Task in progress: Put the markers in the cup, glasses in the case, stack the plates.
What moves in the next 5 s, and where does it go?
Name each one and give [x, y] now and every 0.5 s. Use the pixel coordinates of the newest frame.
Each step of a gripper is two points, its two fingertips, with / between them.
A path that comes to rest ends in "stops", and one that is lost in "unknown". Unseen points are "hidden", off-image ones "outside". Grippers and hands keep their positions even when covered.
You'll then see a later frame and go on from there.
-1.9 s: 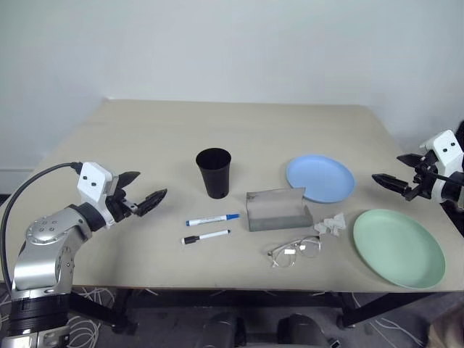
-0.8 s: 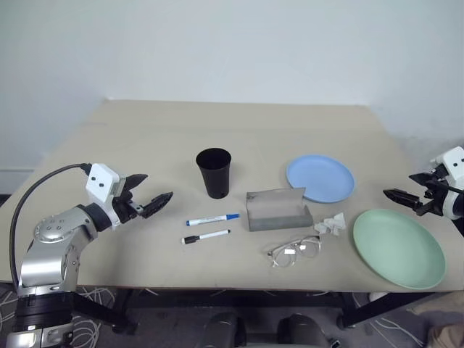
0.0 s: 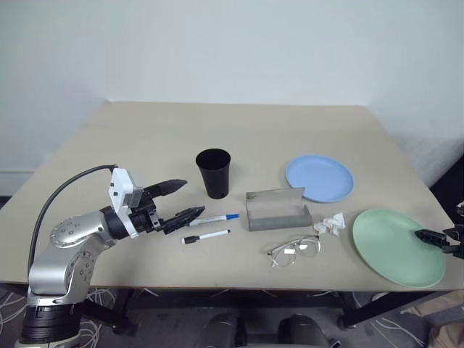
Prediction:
green plate: [399, 248] [402, 247] [401, 206] [345, 173] [326, 165] [317, 172] stops
crumpled white tissue: [330, 224] [330, 224] [330, 224] [330, 224] [330, 224] [326, 221] [325, 220] [325, 220] [325, 220] [326, 205] [317, 172]
right gripper: [439, 236]/[415, 232] [423, 243]/[418, 239] [434, 207]/[430, 204] [377, 170]/[375, 166] [355, 162]/[351, 157] [339, 171]/[336, 165] [333, 183]/[327, 186] [329, 196]/[319, 209] [325, 208]/[316, 223] [325, 198]/[321, 205] [318, 167]/[314, 170]

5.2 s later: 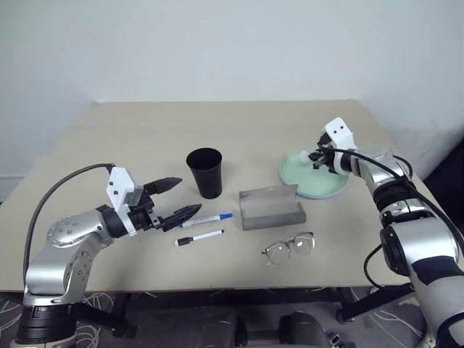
crumpled white tissue: [310, 157] [311, 168] stops
clear-framed glasses: [293, 250] [293, 250] [293, 250] [293, 250] [293, 250] [293, 250] [293, 250] [292, 246] [286, 233] [282, 222] [278, 217]
left gripper: [183, 179]/[202, 204] [208, 182]/[225, 207] [244, 189]/[257, 213] [270, 204]/[281, 227] [284, 221]/[288, 247] [294, 222]/[299, 246] [292, 228]/[297, 245] [294, 236]/[296, 242] [287, 224]/[289, 230] [281, 214]/[284, 219] [278, 210]/[280, 214]
right gripper: [312, 153]/[308, 156] [327, 152]/[318, 167] [341, 157]/[331, 180] [343, 168]/[336, 196] [329, 177]/[326, 207] [331, 191]/[328, 220] [347, 194]/[344, 225] [349, 191]/[347, 223] [351, 189]/[348, 220] [352, 186]/[349, 217] [352, 183]/[348, 214]

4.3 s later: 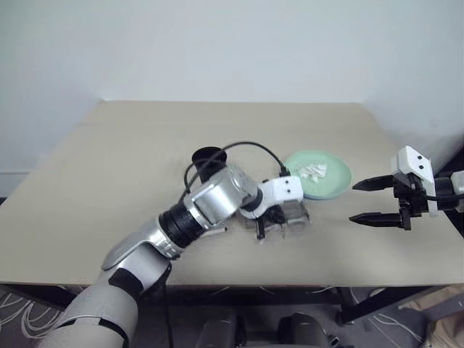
clear-framed glasses: [283, 224] [280, 219] [277, 215] [275, 212] [275, 215] [275, 215] hidden hidden hidden hidden hidden
gray glasses case: [276, 209] [276, 209] [276, 209] [276, 209] [275, 210] [275, 211] [277, 217] stops
left gripper: [283, 216]/[285, 221] [279, 212]/[282, 216] [276, 207]/[278, 212] [275, 201]/[278, 207] [279, 184]/[283, 197] [277, 179]/[278, 183] [273, 197]/[275, 202] [261, 196]/[263, 201] [238, 197]/[240, 208] [214, 206]/[216, 230] [213, 223]/[215, 247]
right gripper: [352, 188]/[349, 218] [352, 184]/[348, 215] [352, 181]/[348, 212] [352, 178]/[348, 209] [353, 177]/[348, 208] [351, 175]/[346, 206] [350, 174]/[345, 205] [349, 173]/[344, 204] [346, 172]/[341, 203] [342, 173]/[338, 203] [341, 173]/[337, 204]

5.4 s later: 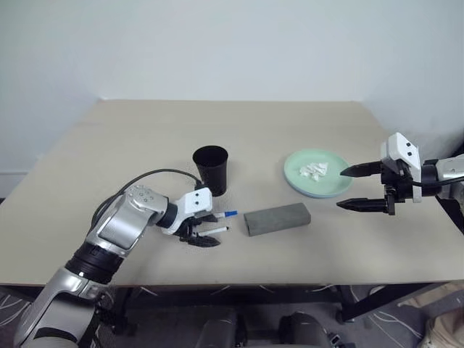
black-capped marker: [205, 236] [205, 234] [206, 234] [222, 170] [222, 131] [217, 136] hidden hidden hidden hidden hidden
left gripper: [218, 220]/[220, 244] [216, 222]/[218, 238] [215, 228]/[218, 235] [228, 164]/[231, 167] [225, 123]/[229, 126] [221, 124]/[224, 126] [215, 122]/[229, 132] [207, 171]/[215, 194] [204, 192]/[212, 214] [206, 202]/[214, 221] [209, 208]/[213, 219]
right gripper: [340, 173]/[336, 204] [339, 173]/[336, 203] [339, 173]/[335, 203] [337, 173]/[333, 203] [335, 173]/[331, 203] [334, 173]/[330, 204] [333, 174]/[329, 204] stops

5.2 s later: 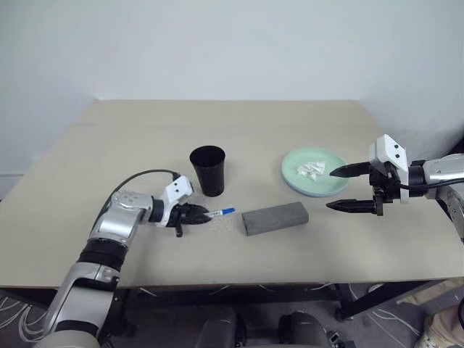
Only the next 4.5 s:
blue-capped marker: [209, 215] [210, 217] [210, 219] [211, 219] [216, 211] [233, 155] [215, 122] [211, 129] [215, 154] [213, 174]
left gripper: [210, 212]/[212, 218] [207, 214]/[210, 223] [217, 212]/[219, 221] [216, 212]/[218, 222] [221, 207]/[223, 214] [237, 150]/[240, 155] [217, 116]/[221, 119] [212, 123]/[217, 125] [210, 130]/[222, 136] [194, 120]/[219, 132]
right gripper: [329, 174]/[326, 204] [328, 175]/[325, 205] [327, 174]/[324, 205] [326, 175]/[322, 205] [324, 175]/[320, 205] [322, 175]/[318, 206] [321, 171]/[317, 202] [329, 154]/[323, 183] [331, 152]/[323, 180] [328, 146]/[320, 175]

